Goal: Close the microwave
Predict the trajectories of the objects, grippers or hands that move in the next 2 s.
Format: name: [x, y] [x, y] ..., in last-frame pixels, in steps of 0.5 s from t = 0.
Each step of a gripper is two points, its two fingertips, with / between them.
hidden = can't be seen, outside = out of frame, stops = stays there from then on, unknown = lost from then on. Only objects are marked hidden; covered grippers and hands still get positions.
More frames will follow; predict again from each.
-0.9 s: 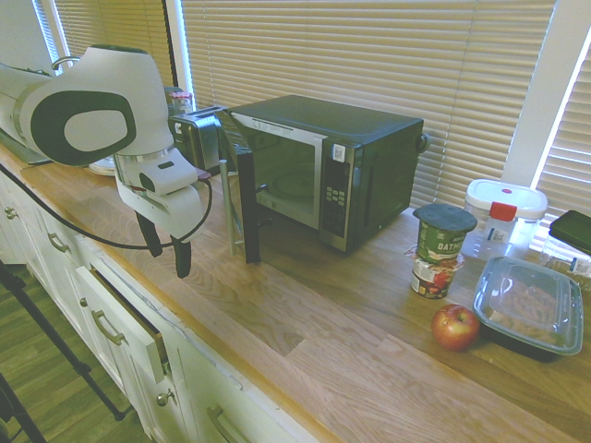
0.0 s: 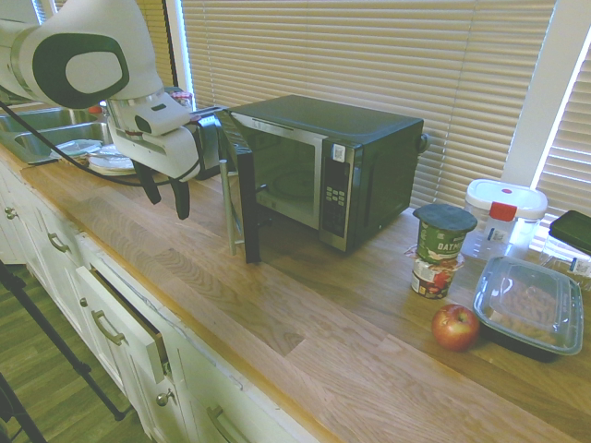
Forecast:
black microwave door: [237, 183] [239, 183] [260, 182] [269, 174] [270, 172]
gripper: [185, 214]/[160, 200] [220, 184]/[196, 172] [263, 171]/[240, 160] [287, 163]/[265, 152] [284, 176]/[262, 165]

